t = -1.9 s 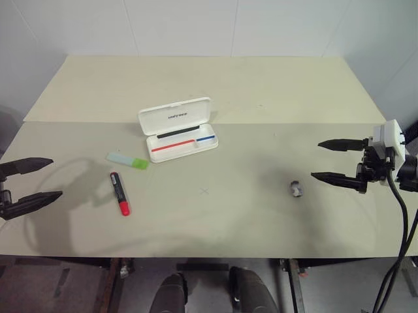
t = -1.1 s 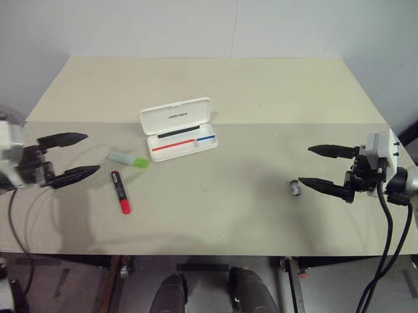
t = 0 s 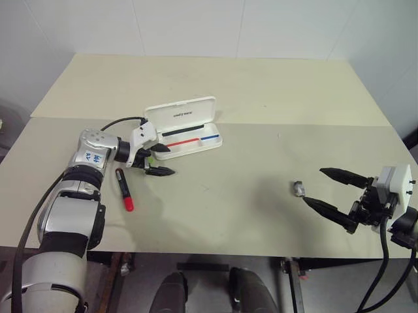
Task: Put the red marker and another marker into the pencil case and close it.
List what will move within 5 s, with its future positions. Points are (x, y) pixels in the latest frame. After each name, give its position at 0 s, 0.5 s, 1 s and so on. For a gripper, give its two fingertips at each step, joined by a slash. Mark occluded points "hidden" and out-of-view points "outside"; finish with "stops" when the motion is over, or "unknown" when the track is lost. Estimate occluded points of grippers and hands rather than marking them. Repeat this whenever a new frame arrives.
white pencil case: (184, 129) (183, 127) (186, 128) (202, 154) (214, 170) (218, 174) stops
black marker with red cap: (125, 190) (125, 190) (125, 190) (125, 190) (125, 190) (125, 190) (125, 190) (125, 190) (126, 188) (123, 189) (105, 178)
left gripper: (170, 151)/(175, 172) (172, 151)/(175, 159) (175, 155)/(177, 160) (182, 182)/(184, 187) (193, 192)/(193, 202) (198, 184)/(195, 210) (197, 174)/(198, 209) (134, 137)/(162, 158) (96, 172)/(136, 178) (112, 184)/(128, 184) (97, 171)/(109, 170)
right gripper: (319, 170)/(302, 198) (319, 164)/(302, 192) (316, 155)/(299, 182) (309, 153)/(294, 181) (308, 153)/(295, 182) (308, 155)/(295, 183) (308, 156)/(295, 184) (281, 158)/(277, 191) (274, 154)/(273, 187) stops

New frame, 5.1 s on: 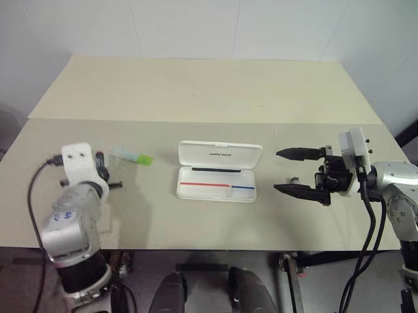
black marker with red cap: (103, 176) (172, 133) (219, 162) (222, 169) (221, 173) (216, 174) (214, 173) stops
green-capped highlighter: (133, 156) (133, 158) (133, 158) (133, 158) (133, 158) (133, 158) hidden hidden (127, 158) (123, 159) (123, 159)
left gripper: (95, 169)/(106, 168) (173, 127)/(179, 135) (224, 157)/(223, 167) (226, 165)/(225, 174) (233, 166)/(230, 185) (230, 157)/(228, 191) (184, 133)/(191, 170) (149, 142)/(155, 173) (114, 151)/(120, 176) (123, 152)/(127, 175) (124, 154)/(127, 176)
right gripper: (276, 153)/(274, 186) (289, 137)/(284, 170) (302, 144)/(293, 175) (303, 148)/(292, 179) (302, 147)/(290, 177) (299, 145)/(287, 176) (293, 148)/(283, 180) (286, 146)/(277, 178) (279, 144)/(272, 176) stops

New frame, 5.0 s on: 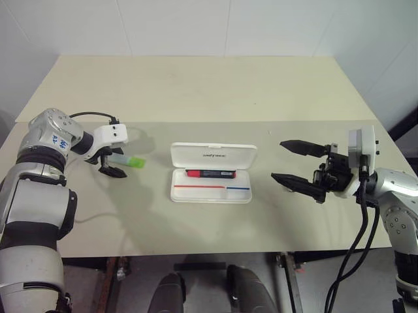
green-capped highlighter: (123, 159) (127, 161) (129, 156) (149, 123) (179, 144) (197, 171) (202, 182) (201, 186) stops
left gripper: (124, 154)/(127, 176) (128, 156)/(131, 166) (131, 149)/(135, 160) (150, 115)/(155, 128) (181, 135)/(188, 152) (198, 164)/(202, 177) (204, 175)/(205, 190) (201, 180)/(203, 193) (202, 180)/(204, 193) stops
right gripper: (280, 143)/(271, 174) (278, 144)/(269, 175) (279, 143)/(270, 175) (283, 144)/(273, 175) (282, 145)/(274, 177) (283, 146)/(275, 178) (282, 149)/(274, 180) (281, 151)/(271, 181) (280, 153)/(270, 183) (280, 151)/(270, 182) (280, 148)/(270, 178)

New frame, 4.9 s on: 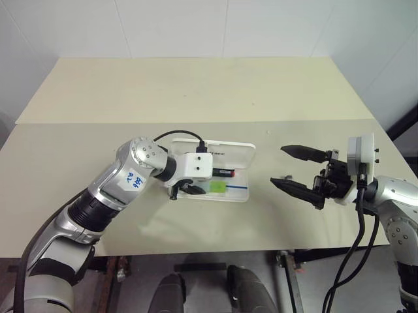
green-capped highlighter: (203, 186) (200, 188) (197, 191) stops
small gray eraser: (289, 183) (289, 183) (289, 183) (289, 183) (289, 183) (289, 183) (289, 183) (291, 183) (285, 169) (246, 171) (238, 178)
left gripper: (206, 181)/(206, 193) (201, 182)/(201, 194) (206, 175)/(202, 203) (215, 173)/(212, 204) (218, 176)/(218, 215) (202, 181)/(200, 227) (174, 180)/(165, 228) (167, 177)/(157, 222) (167, 175)/(158, 220) (157, 174)/(152, 214) (137, 174)/(134, 214)
right gripper: (280, 148)/(270, 179) (281, 147)/(270, 177) (281, 147)/(270, 178) (281, 150)/(271, 179) (286, 160)/(273, 185) (294, 169)/(276, 187) (294, 174)/(272, 185) (293, 179)/(283, 183) (287, 166)/(278, 171) (245, 167)/(240, 175) (238, 173)/(233, 182)

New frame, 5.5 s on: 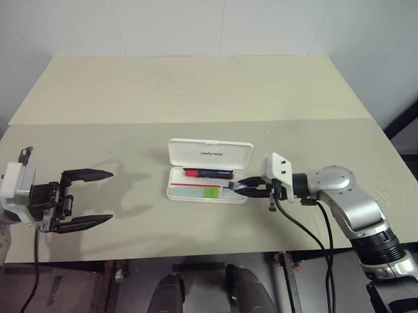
white pencil case: (209, 171) (209, 171) (209, 171) (209, 171) (209, 171) (209, 171) (209, 171) (210, 173) (209, 177) (208, 182) (207, 183)
left gripper: (114, 175)/(113, 216) (114, 174)/(114, 216) (120, 171)/(120, 213) (128, 151)/(133, 185) (139, 143)/(142, 156) (157, 139)/(157, 142) (179, 132)/(179, 135) (193, 140)/(193, 143) (194, 147)/(194, 150) (197, 168)/(195, 171) (195, 187)/(194, 190)
right gripper: (238, 181)/(234, 190) (230, 184)/(228, 197) (229, 178)/(228, 206) (252, 146)/(247, 179) (272, 139)/(264, 171) (290, 136)/(281, 168) (314, 129)/(305, 162) (323, 130)/(315, 163) (339, 145)/(333, 178) (339, 149)/(336, 185) (328, 151)/(329, 187)

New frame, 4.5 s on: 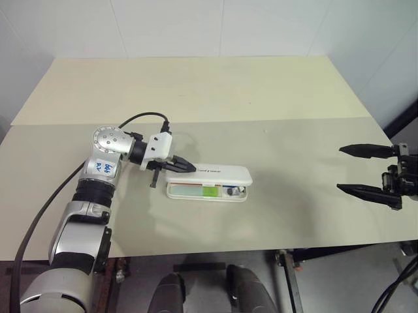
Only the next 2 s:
left gripper: (197, 168)/(195, 171) (195, 187)/(194, 190) (195, 188)/(194, 190) (192, 152)/(192, 156) (182, 132)/(182, 137)
right gripper: (339, 149)/(336, 185) (328, 151)/(329, 187) (321, 150)/(323, 186) (311, 138)/(313, 175) (305, 128)/(306, 166)

